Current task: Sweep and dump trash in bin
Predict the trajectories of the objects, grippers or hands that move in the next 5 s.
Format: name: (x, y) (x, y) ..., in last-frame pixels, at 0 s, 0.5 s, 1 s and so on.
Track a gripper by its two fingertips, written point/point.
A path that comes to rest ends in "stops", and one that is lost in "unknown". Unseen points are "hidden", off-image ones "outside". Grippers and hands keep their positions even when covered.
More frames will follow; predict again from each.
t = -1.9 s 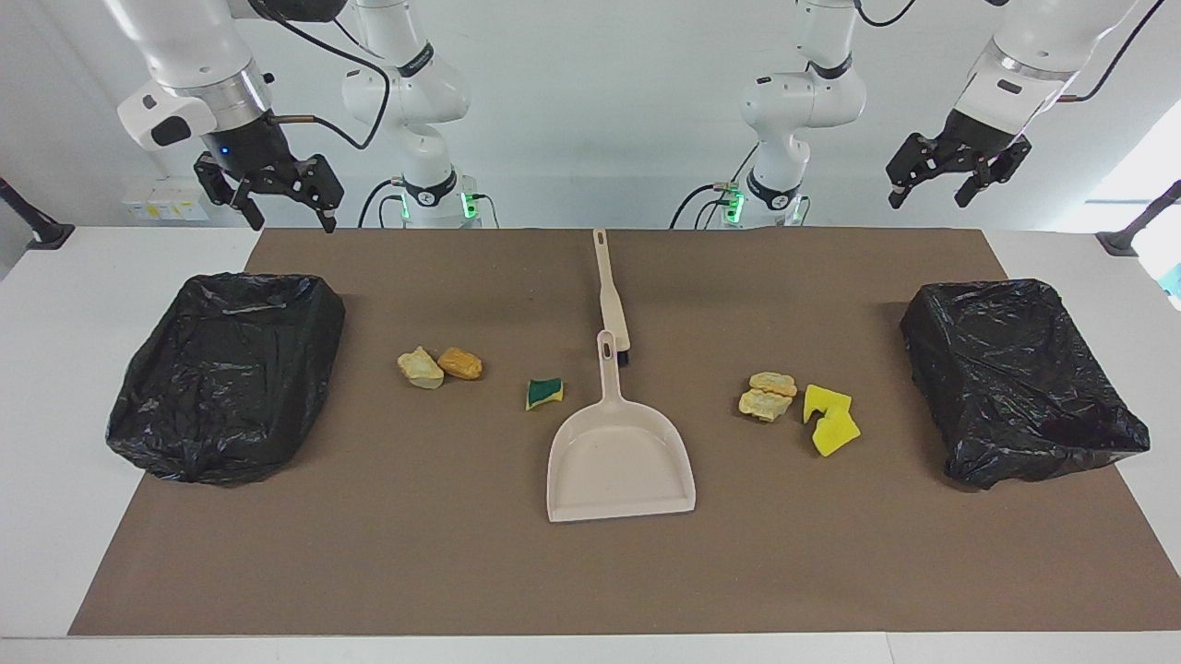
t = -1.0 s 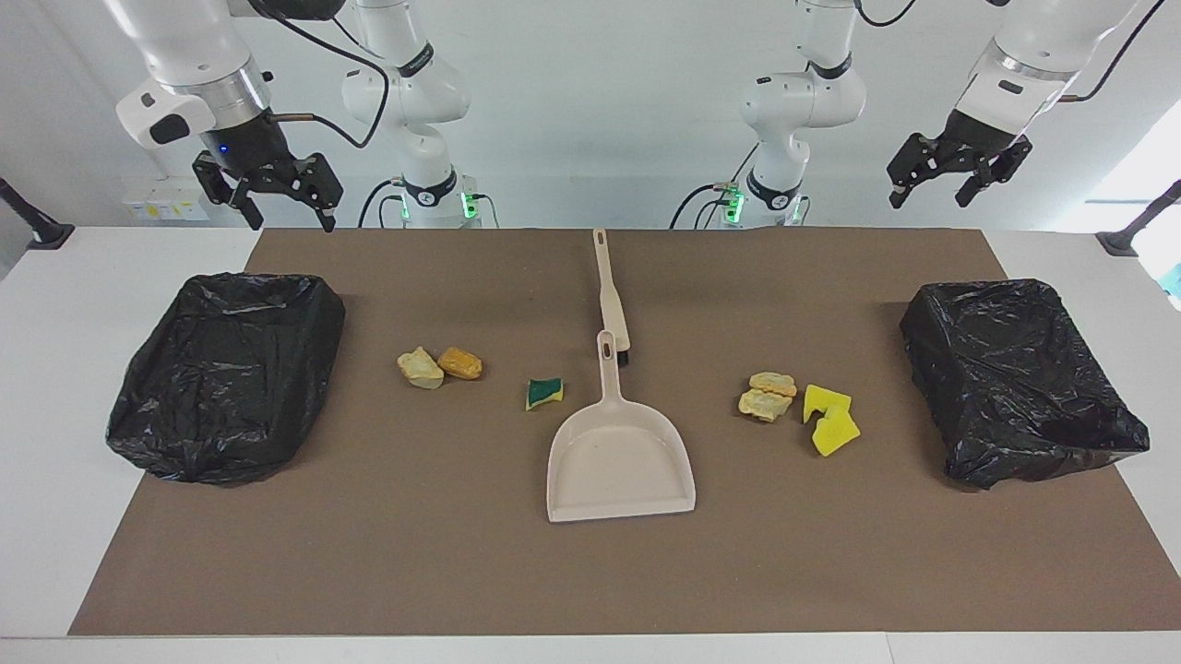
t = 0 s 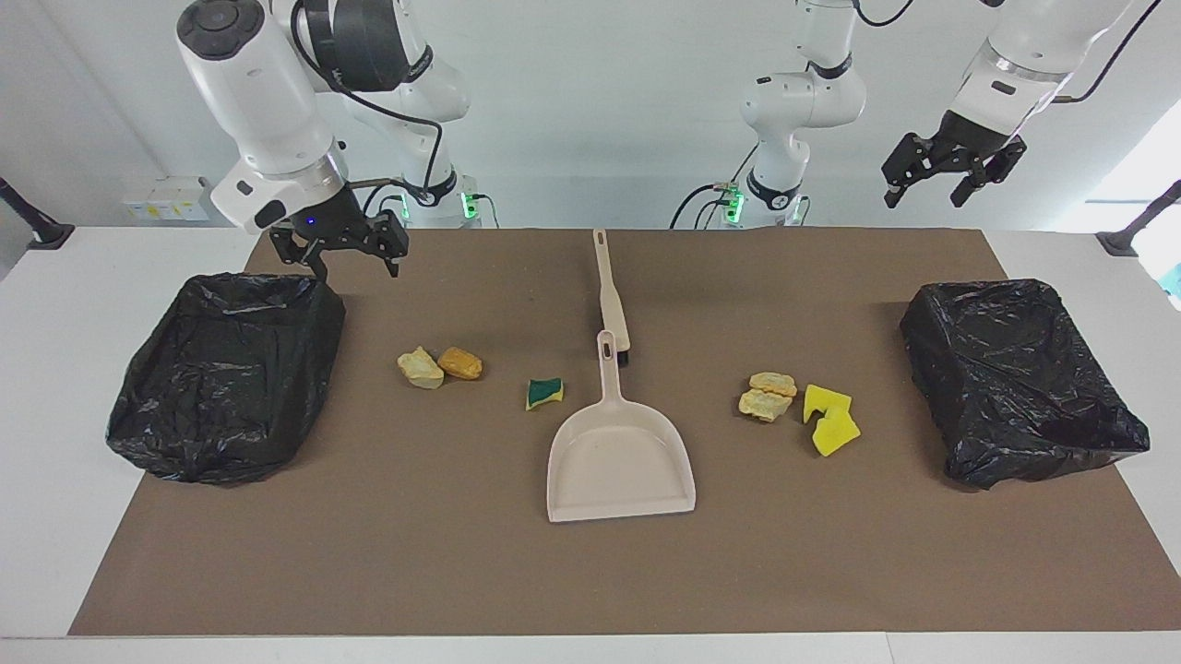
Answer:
beige dustpan: (620, 454) (620, 454) (620, 454) (620, 454) (620, 454) (620, 454) (621, 454) (621, 453) (582, 448) (534, 420) (522, 404)
robot's left gripper: (895, 203)/(956, 201) (893, 203)/(954, 201) (879, 198)/(941, 197) (870, 191)/(932, 190) (871, 191)/(933, 190) (871, 191)/(932, 190) (871, 191)/(932, 190) (870, 191)/(931, 190) (826, 192)/(887, 194) (708, 222)/(763, 220) (605, 253)/(653, 251)
robot's right gripper: (325, 274)/(391, 270) (383, 331)/(446, 324) (467, 372)/(526, 365) (538, 384)/(594, 377) (577, 393)/(630, 384) (590, 385)/(631, 377) (594, 381)/(624, 376) (596, 382)/(613, 379) (535, 370)/(553, 365) (466, 358)/(480, 347) (449, 359)/(460, 345)

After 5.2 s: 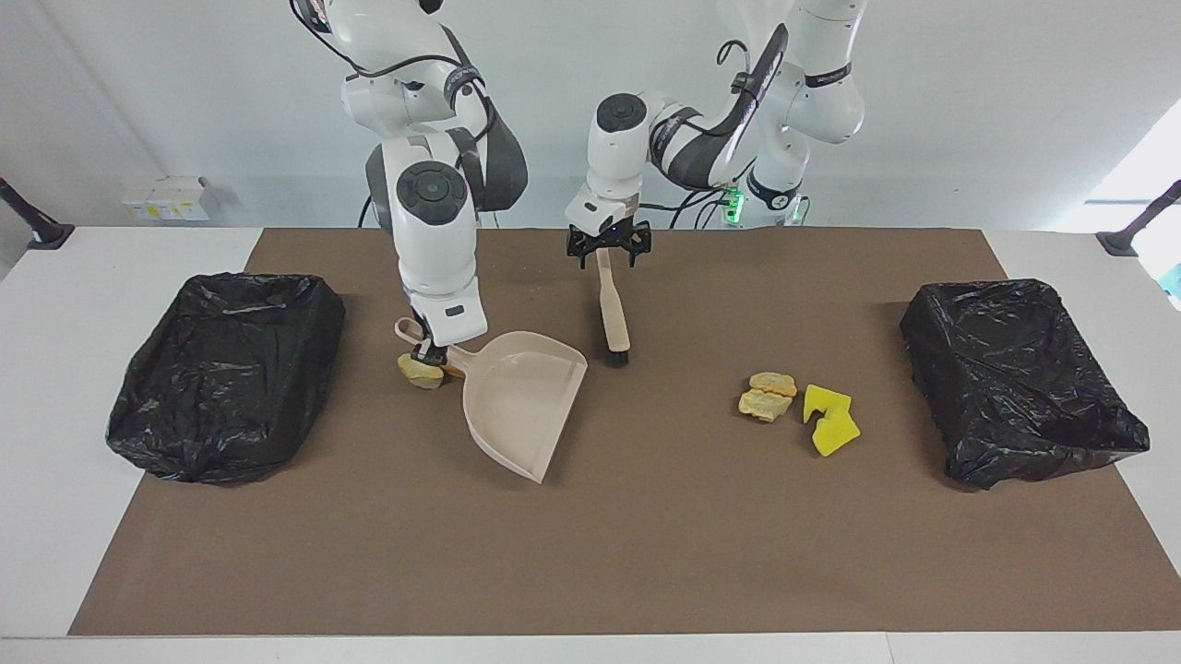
beige dustpan: (517, 397) (515, 391) (515, 389) (517, 392) (522, 394) (550, 387) (573, 374) (571, 373) (576, 364) (581, 363) (593, 366)
beige hand brush: (611, 303) (611, 303) (611, 303) (614, 303) (653, 306) (762, 311) (858, 344) (894, 368) (874, 393) (827, 390) (782, 375)
crusty bread piece: (773, 384) (773, 384) (773, 384) (773, 384) (773, 384) (773, 384) (773, 384) (773, 384) (773, 384) (749, 377) (712, 368)
pale bread piece: (764, 404) (764, 404) (764, 404) (764, 404) (764, 404) (764, 404) (764, 404) (764, 404) (764, 404) (744, 406) (711, 400)
notched yellow sponge piece: (825, 400) (825, 400) (825, 400) (825, 400) (825, 400) (825, 400) (825, 400) (825, 400) (825, 400) (791, 391) (749, 379)
yellow sponge piece with green backing: (834, 432) (834, 432) (834, 432) (834, 432) (834, 432) (834, 432) (834, 432) (834, 432) (834, 432) (795, 422) (749, 407)
robot's left gripper: (583, 267)/(628, 265) (581, 271)/(625, 269) (582, 272)/(625, 271) (599, 276)/(612, 275) (629, 271)/(642, 269) (746, 263)/(759, 262) (842, 300)/(857, 299) (875, 357)/(890, 356) (855, 360)/(869, 360) (816, 345)/(830, 345) (767, 328)/(780, 330)
robot's right gripper: (440, 361)/(449, 346) (438, 362)/(445, 346) (439, 363)/(446, 347) (440, 365)/(447, 349) (442, 368)/(449, 352) (476, 365)/(481, 349) (505, 357)/(508, 342) (509, 348)/(512, 333) (515, 344)/(517, 330) (518, 347)/(520, 333) (532, 352)/(534, 338)

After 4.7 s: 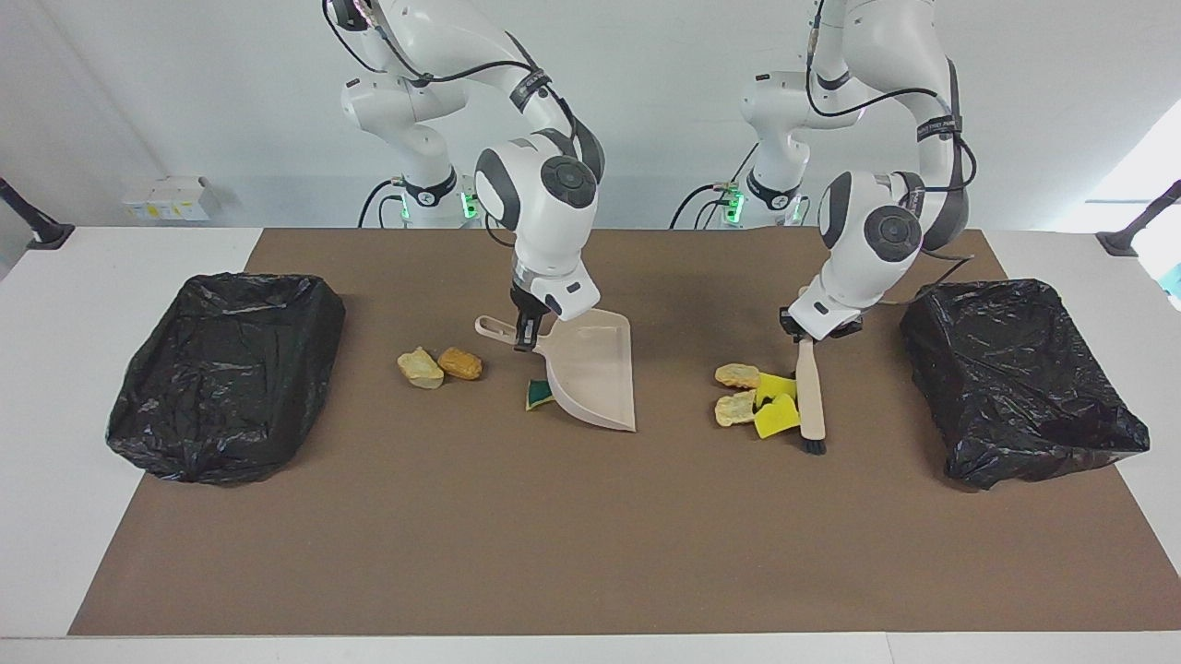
beige dustpan: (583, 363) (598, 367) (613, 373) (624, 379) (611, 388) (598, 389) (541, 372) (451, 343) (336, 321) (234, 314) (192, 302)
beige hand brush: (808, 386) (770, 371) (713, 355) (668, 337) (697, 304) (713, 277) (671, 273) (643, 284) (637, 290) stops
crusty bread piece: (738, 374) (699, 365) (655, 360) (615, 357) (604, 363) (591, 361) (532, 346) (444, 317) (329, 294) (233, 285) (212, 287)
pale bread piece: (734, 408) (699, 397) (651, 393) (607, 390) (595, 398) (582, 398) (526, 386) (435, 359) (317, 337) (214, 328) (201, 333)
notched yellow sponge piece: (775, 387) (736, 374) (688, 365) (645, 355) (641, 348) (632, 348) (573, 333) (487, 302) (377, 284) (284, 281) (261, 287)
yellow sponge piece with green backing: (777, 417) (736, 402) (685, 390) (642, 380) (653, 380) (647, 378) (583, 362) (495, 333) (376, 315) (279, 314) (260, 323)
robot's left gripper: (799, 341)/(812, 342) (750, 323)/(763, 325) (684, 307)/(696, 310) (660, 298)/(673, 300) (688, 259)/(701, 260) (701, 229)/(715, 230) (662, 228)/(675, 228) (630, 248)/(642, 248) (627, 252)/(639, 251) (625, 259)/(637, 259) (618, 265)/(648, 264)
robot's right gripper: (520, 349)/(522, 335) (536, 354)/(538, 340) (550, 357)/(553, 343) (556, 362)/(560, 349) (538, 372)/(543, 358) (522, 371)/(527, 356) (463, 365)/(467, 349) (361, 333)/(367, 316) (238, 302)/(246, 285) (122, 281)/(135, 265) (75, 248)/(89, 233)

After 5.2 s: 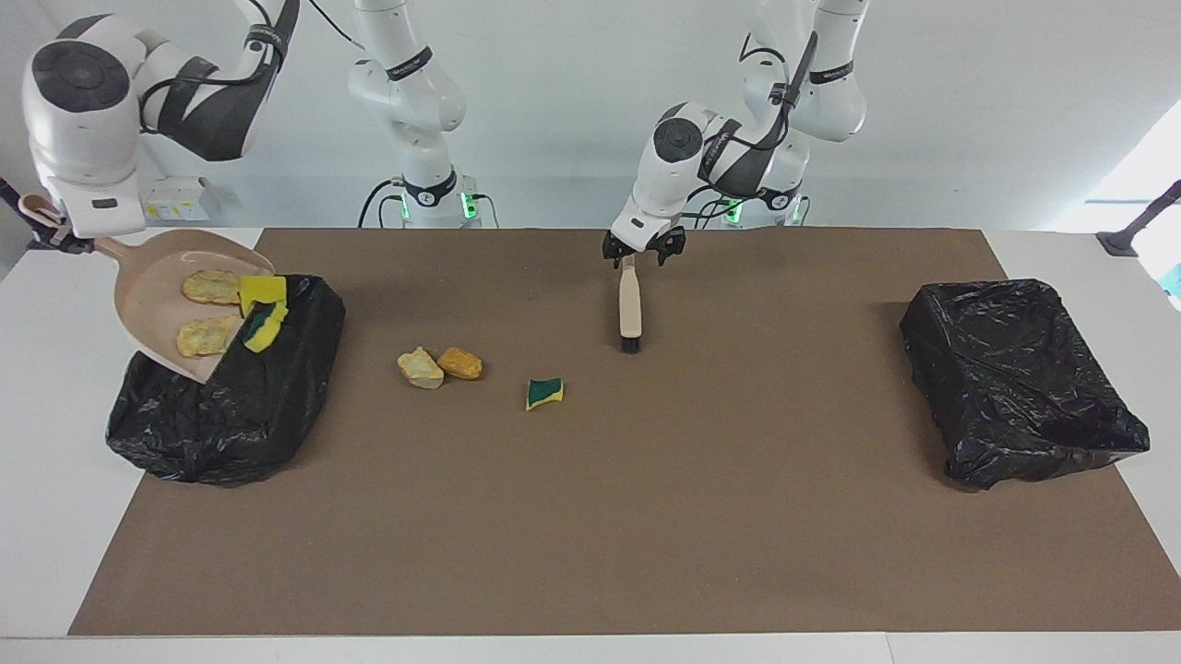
beige dustpan: (186, 297) (163, 285) (177, 291) (247, 319) (337, 346) (444, 386) (542, 431) (602, 462) (613, 472) stops
crusty bread piece: (214, 288) (243, 351) (260, 387) (260, 387) hidden (260, 387) stops
robot's left gripper: (616, 267)/(656, 264) (650, 284)/(694, 276) (717, 278)/(764, 272) (775, 277)/(824, 275) (823, 247)/(876, 247) (855, 236)/(913, 235) (885, 240)/(950, 237) (878, 240)/(942, 240) (891, 227)/(955, 226) (886, 222)/(949, 221) (880, 228)/(945, 229)
robot's right gripper: (84, 246)/(97, 231) (60, 226)/(76, 212) (73, 227)/(91, 214) (178, 237)/(200, 229) (317, 255)/(337, 252) (437, 300)/(457, 299) (542, 352)/(560, 352) (613, 385)/(631, 386) (613, 394)/(635, 396) (604, 375)/(658, 377) (581, 312)/(637, 313)

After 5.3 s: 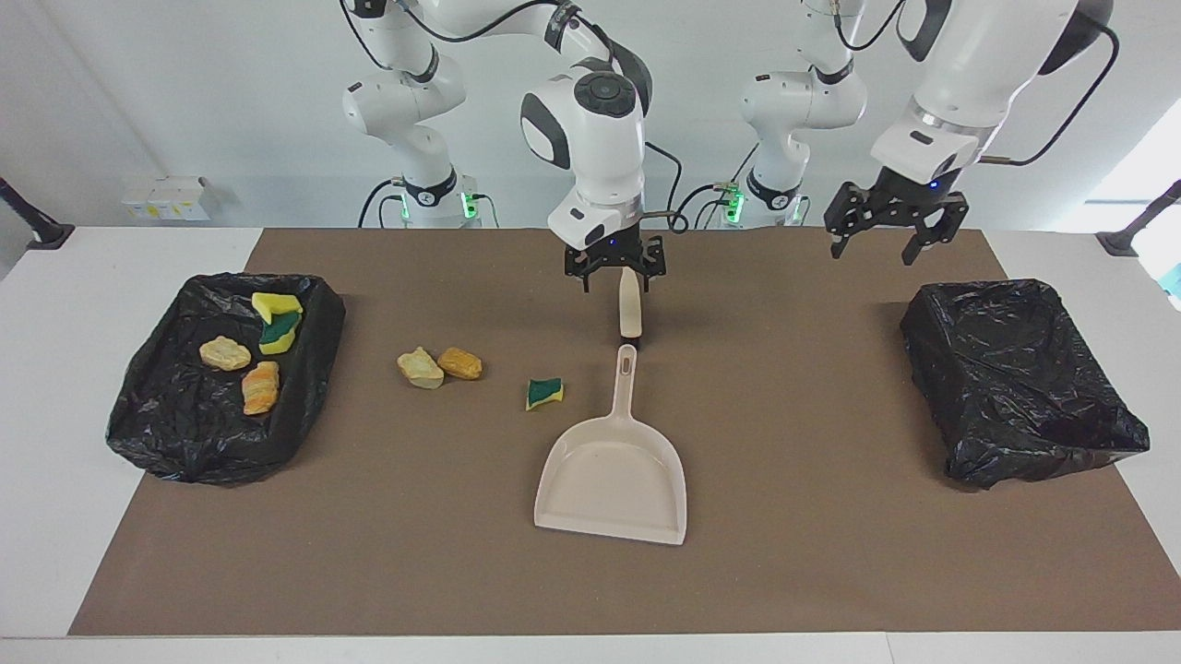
beige dustpan: (613, 472) (613, 472) (613, 472) (613, 472) (613, 472) (614, 472) (619, 471) (651, 438) (695, 381) (699, 362) (684, 359)
beige hand brush: (629, 295) (629, 295) (629, 295) (629, 295) (624, 294) (612, 292) (586, 294) (533, 306) (463, 322) (407, 339) (418, 350)
robot's left gripper: (842, 253)/(908, 258) (760, 303)/(823, 310) (683, 335)/(741, 343) (624, 368)/(678, 375) (595, 375)/(646, 382) (605, 381)/(647, 386) (624, 384)/(641, 387) (687, 353)/(705, 360) (773, 301)/(787, 314) (787, 311)/(795, 326) (767, 319)/(774, 334)
robot's right gripper: (589, 290)/(643, 290) (602, 262)/(651, 262) (609, 256)/(652, 258) (613, 253)/(648, 256) (623, 257)/(635, 258) (619, 257)/(630, 258) (591, 256)/(603, 258) (542, 255)/(555, 258) (483, 271)/(496, 277) (418, 295)/(430, 300) (428, 302)/(441, 305)

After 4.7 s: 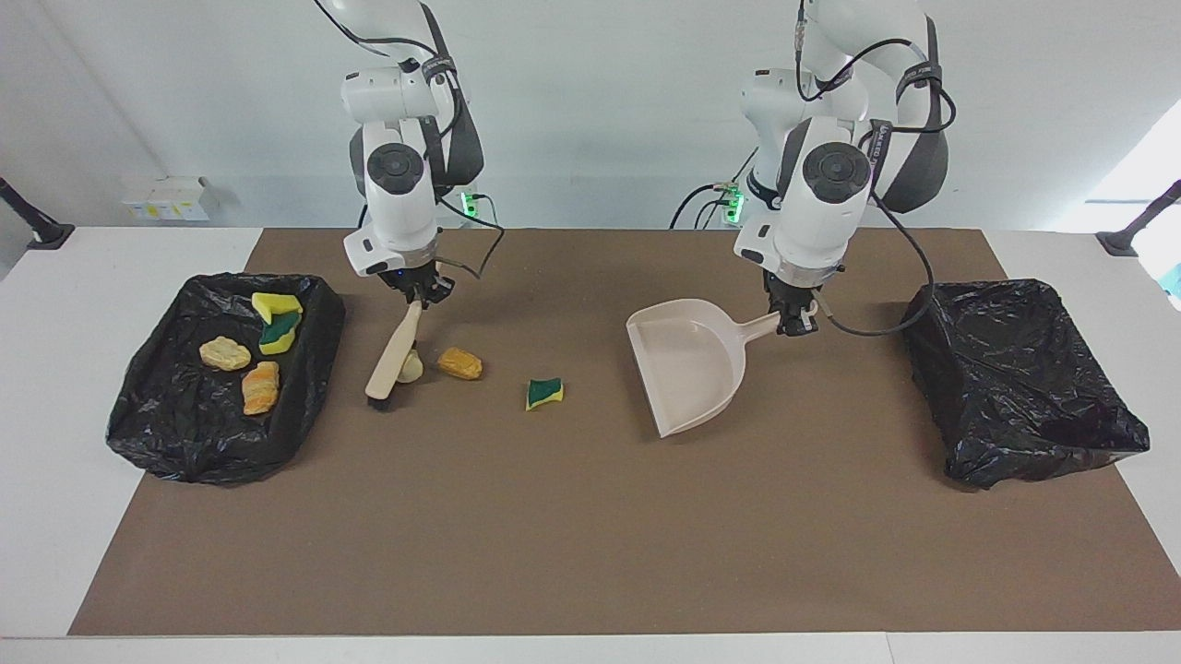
beige hand brush: (395, 349) (437, 350) (482, 358) (559, 360) (623, 347) (586, 325) (550, 319) (558, 320) (587, 323) (609, 322) (576, 315)
pale bread chunk: (406, 365) (446, 371) (493, 379) (580, 385) (650, 371) (659, 367) (659, 367) (659, 367) (668, 370) (685, 376) (690, 380)
golden bread piece: (460, 363) (474, 354) (521, 354) (576, 345) (594, 338) (596, 338) (598, 337) (601, 335) (622, 333) (649, 336) (648, 343)
green and yellow sponge piece: (544, 393) (544, 393) (544, 393) (601, 412) (628, 410) (588, 396) (570, 363) (579, 359) (610, 360) (641, 365) (635, 369)
robot's left gripper: (776, 317)/(784, 332) (757, 321)/(764, 336) (751, 321)/(756, 336) stops
robot's right gripper: (414, 301)/(426, 306) (439, 304)/(452, 304) (477, 317)/(490, 316) (545, 321)/(557, 318) (620, 298)/(632, 294) (589, 270)/(602, 268) (525, 263)/(538, 263) (530, 271)/(542, 272) (594, 274)/(606, 275) (620, 274)/(633, 274) (567, 265)/(580, 265)

